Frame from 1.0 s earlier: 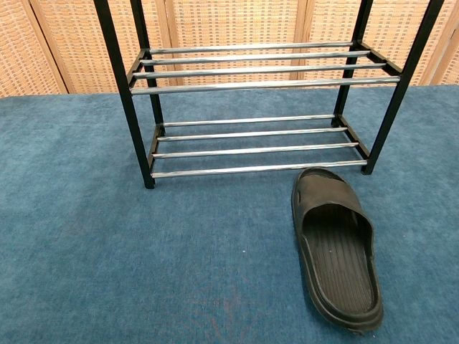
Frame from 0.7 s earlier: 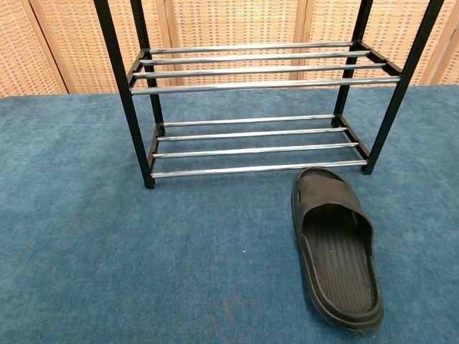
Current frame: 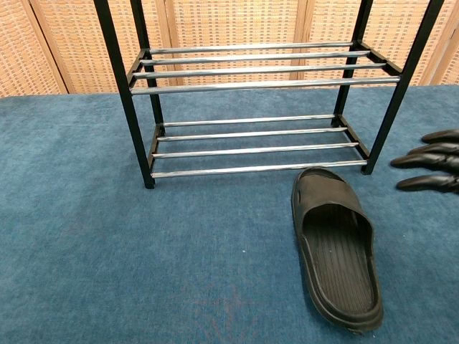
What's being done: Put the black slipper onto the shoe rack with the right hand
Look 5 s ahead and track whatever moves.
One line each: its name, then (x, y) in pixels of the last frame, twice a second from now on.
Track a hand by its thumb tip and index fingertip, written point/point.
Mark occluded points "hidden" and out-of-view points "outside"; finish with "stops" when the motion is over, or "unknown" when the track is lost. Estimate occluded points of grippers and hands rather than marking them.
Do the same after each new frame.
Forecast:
black slipper: (336, 249) (336, 249) (336, 249) (324, 249) (334, 252) (356, 249) (405, 228) (386, 151) (342, 63) (333, 42) (325, 45)
white and black robot hand: (458, 240)/(397, 186) (432, 300)/(331, 247) (403, 305)/(299, 266) (383, 296)/(283, 264) (380, 298)/(294, 276) (398, 300)/(316, 275) (449, 289)/(360, 261) (440, 206)/(340, 187) (392, 107)/(301, 99) (366, 65)/(290, 52) (359, 70)/(286, 57)

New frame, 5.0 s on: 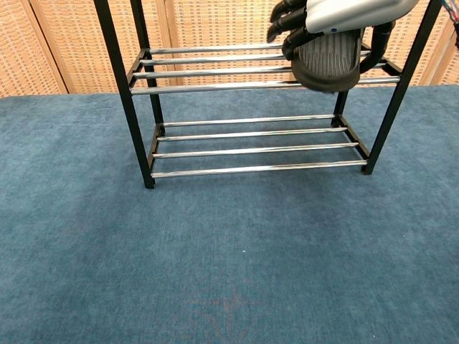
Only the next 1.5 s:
black slipper: (325, 45) (317, 48) stops
white and black robot hand: (359, 70)/(286, 57) (362, 74)/(279, 58) (413, 98)/(317, 51) outside

